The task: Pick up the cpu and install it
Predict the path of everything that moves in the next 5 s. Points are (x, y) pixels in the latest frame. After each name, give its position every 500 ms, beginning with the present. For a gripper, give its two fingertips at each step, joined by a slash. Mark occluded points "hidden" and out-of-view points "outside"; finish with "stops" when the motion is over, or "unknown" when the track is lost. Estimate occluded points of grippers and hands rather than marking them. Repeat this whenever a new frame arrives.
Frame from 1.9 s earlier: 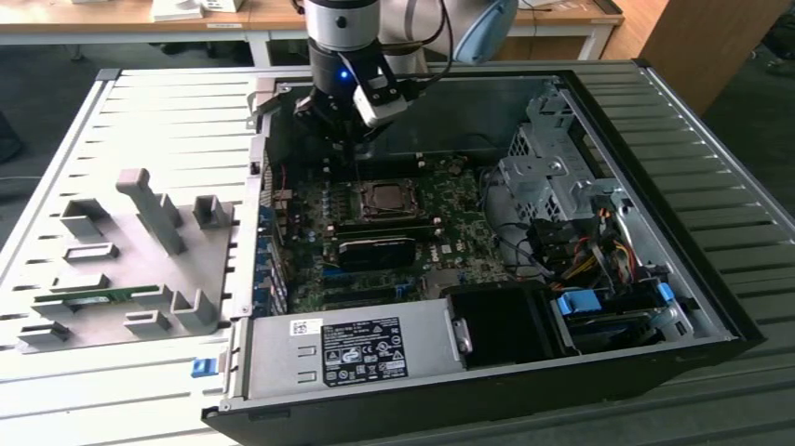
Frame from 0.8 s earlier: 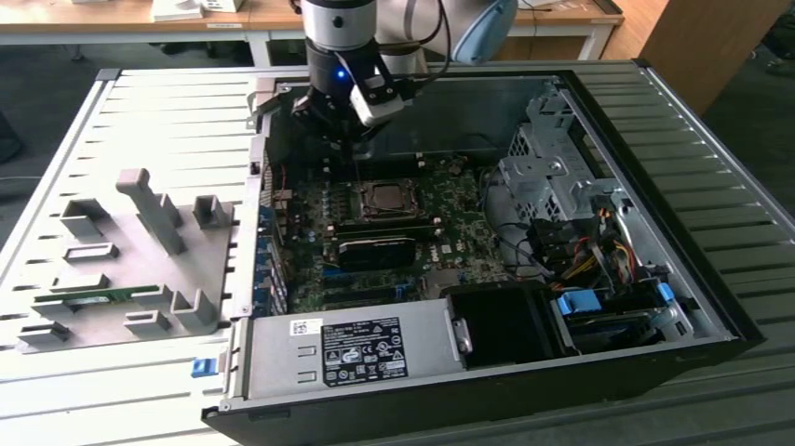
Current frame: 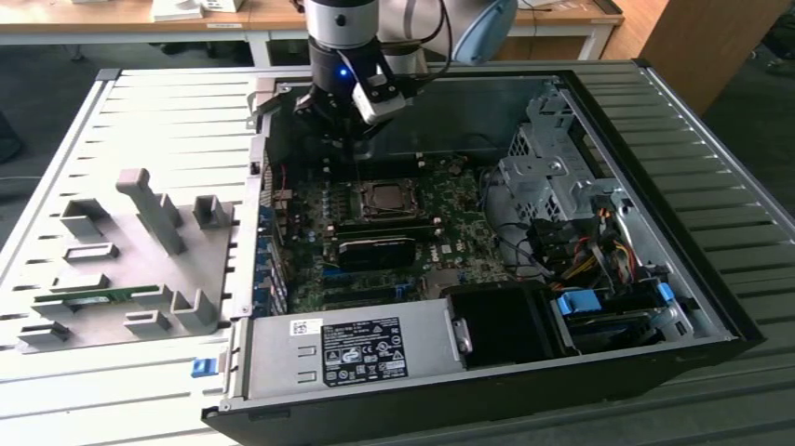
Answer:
thin metal CPU socket locking lever: (356, 166) (365, 168) (373, 170) (381, 172) stops
gripper: (351, 166)/(350, 166) (361, 165)/(359, 165) (371, 165)/(369, 165) (370, 162)/(369, 162) (371, 164)/(369, 164) (370, 161)/(369, 161) (372, 163)/(370, 163) (377, 166)/(376, 166) (378, 167)/(377, 167) stops

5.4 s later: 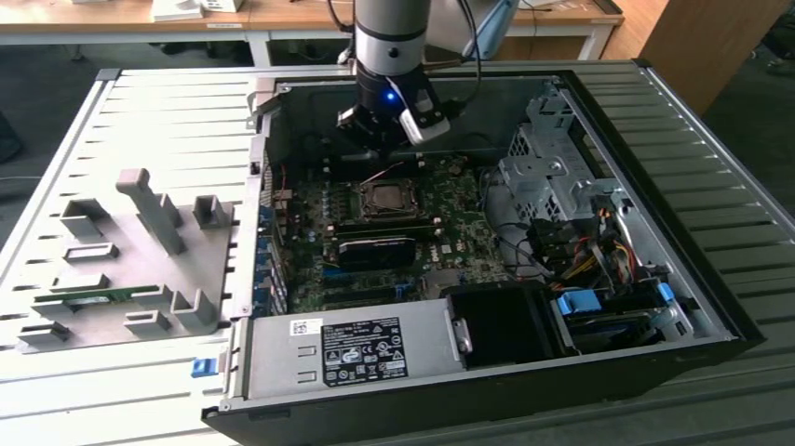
gripper: (386, 171)/(384, 171) (387, 172)/(385, 172) (389, 173)/(387, 173) (390, 174)/(389, 174) (392, 175)/(391, 175) (394, 176)/(393, 176) (397, 176)/(395, 176) stops

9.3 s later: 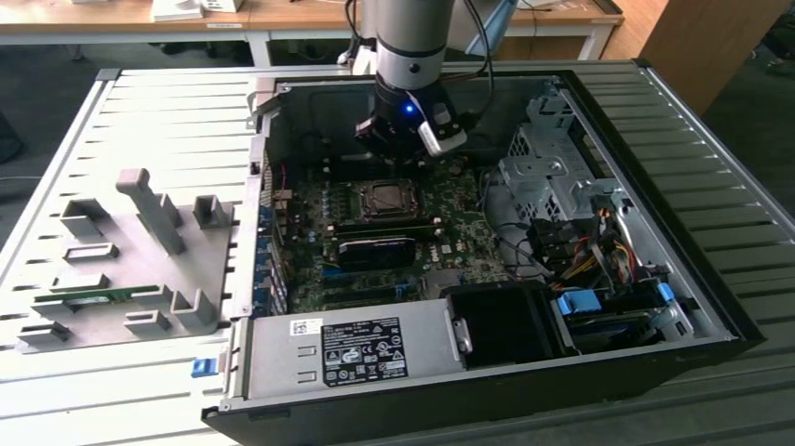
gripper: (401, 178)/(399, 178) (401, 179)/(399, 179) (401, 180)/(400, 180) (402, 181)/(400, 181) (402, 182)/(400, 182) (402, 175)/(401, 175) (403, 167)/(401, 167) (404, 171)/(402, 171) (406, 179)/(404, 179) (408, 189)/(406, 189) (409, 201)/(408, 201)

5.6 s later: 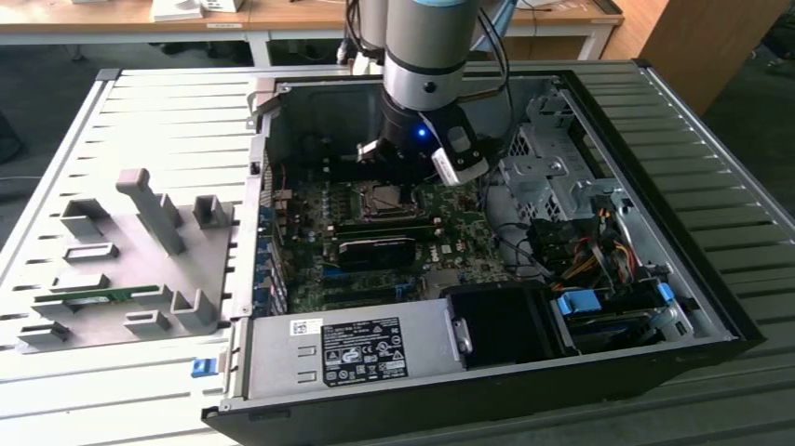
gripper: (409, 204)/(407, 204) (405, 208)/(403, 208) (395, 212)/(394, 212) (394, 216)/(393, 216) (393, 220)/(391, 220) (392, 217)/(391, 218) (391, 220)/(390, 220) (388, 223)/(387, 223) (385, 223)/(383, 223) (379, 224)/(377, 224) (375, 225)/(373, 225)

